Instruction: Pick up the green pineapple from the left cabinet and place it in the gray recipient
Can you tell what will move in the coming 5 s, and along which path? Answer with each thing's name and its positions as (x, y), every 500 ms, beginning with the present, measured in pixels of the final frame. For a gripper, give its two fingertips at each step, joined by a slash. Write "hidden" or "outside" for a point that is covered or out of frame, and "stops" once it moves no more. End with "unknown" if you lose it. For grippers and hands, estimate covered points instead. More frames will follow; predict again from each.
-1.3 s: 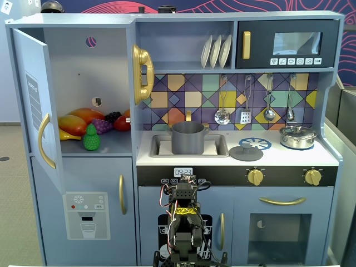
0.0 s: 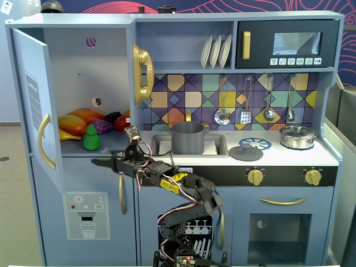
green toy pineapple: (91, 138) (91, 138) (91, 138) (91, 138) (99, 123) (156, 98) hidden hidden (185, 136) stops
black robot gripper: (91, 161)/(93, 160) (83, 150)/(96, 148) (81, 145)/(102, 139) (80, 141)/(94, 138) (90, 127)/(105, 123) (145, 99)/(162, 97) (173, 112)/(189, 111) (178, 117)/(201, 118) (181, 148)/(191, 148) (182, 186)/(186, 186) (182, 207)/(184, 207)

